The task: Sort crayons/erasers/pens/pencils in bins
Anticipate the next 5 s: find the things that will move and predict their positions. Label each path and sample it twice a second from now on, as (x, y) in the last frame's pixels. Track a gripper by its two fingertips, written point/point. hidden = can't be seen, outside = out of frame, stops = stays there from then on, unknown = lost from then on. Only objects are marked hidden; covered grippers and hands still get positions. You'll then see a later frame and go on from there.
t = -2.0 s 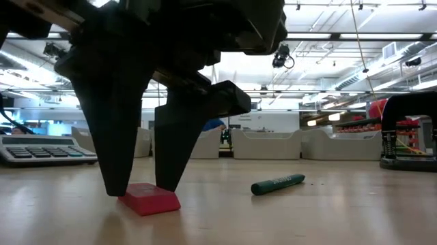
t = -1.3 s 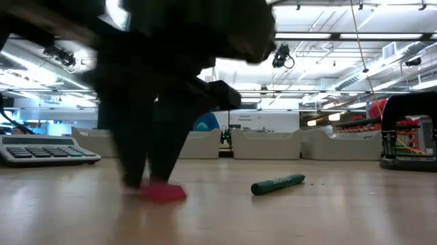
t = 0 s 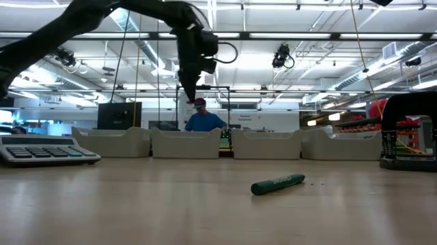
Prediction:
red eraser: (190, 103) (189, 120) hidden hidden hidden hidden hidden hidden hidden hidden hidden
robot's left gripper: (192, 101)/(192, 100) (190, 117)/(191, 116) (189, 142)/(190, 142) (191, 141)/(192, 141) (207, 83)/(207, 82) (193, 46)/(194, 46) outside outside outside outside outside
robot's right gripper: outside (322, 9)/(325, 12) (317, 9)/(320, 13) (314, 9)/(317, 13) (297, 0)/(300, 11) (267, 49)/(268, 59) (272, 79)/(268, 91) (316, 138)/(300, 142) (316, 175)/(297, 173) (309, 183)/(297, 181) (283, 122)/(282, 122)

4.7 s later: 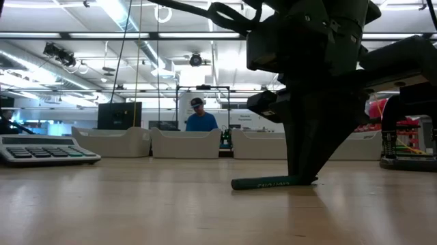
green crayon: (274, 182) hidden hidden hidden hidden hidden hidden hidden hidden hidden (151, 56)
robot's left gripper: outside outside outside outside outside outside outside outside outside outside (141, 61)/(143, 60)
robot's right gripper: (305, 182)/(301, 181) (269, 69)/(268, 70) outside outside outside outside outside outside outside outside outside

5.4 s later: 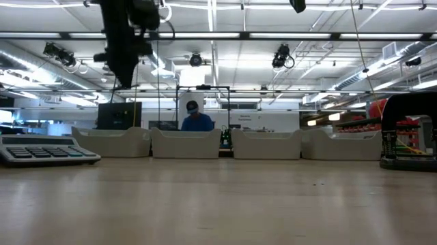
green crayon: (123, 88) (124, 111) hidden hidden hidden hidden hidden hidden hidden hidden hidden
robot's left gripper: (128, 87)/(129, 87) (130, 118)/(131, 118) (130, 136)/(131, 136) (128, 146)/(130, 147) (126, 138)/(132, 141) (135, 85)/(143, 84) (161, 54)/(163, 50) (142, 57)/(142, 56) (126, 50)/(126, 49) (112, 63)/(112, 63) (101, 56)/(101, 56)
robot's right gripper: outside outside outside outside outside outside (290, 25)/(291, 28) (319, 47)/(318, 51) (325, 57)/(325, 60) (329, 63)/(329, 67) (331, 68)/(332, 71)

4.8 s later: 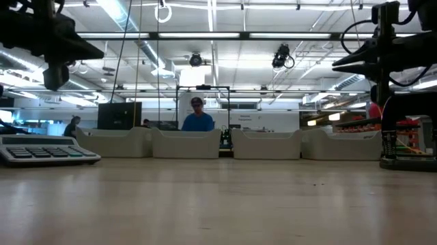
robot's left gripper: (104, 56)/(104, 56) (108, 39)/(108, 39) (107, 24)/(104, 17) (107, 20)/(104, 12) (103, 15)/(98, 6) outside (90, 13)/(83, 6) stops
robot's right gripper: (332, 69)/(333, 72) (329, 59)/(329, 63) (332, 57)/(331, 60) (332, 56)/(331, 60) (329, 59)/(329, 62) (328, 59)/(328, 61) (332, 77)/(331, 79) (335, 87)/(334, 89) stops

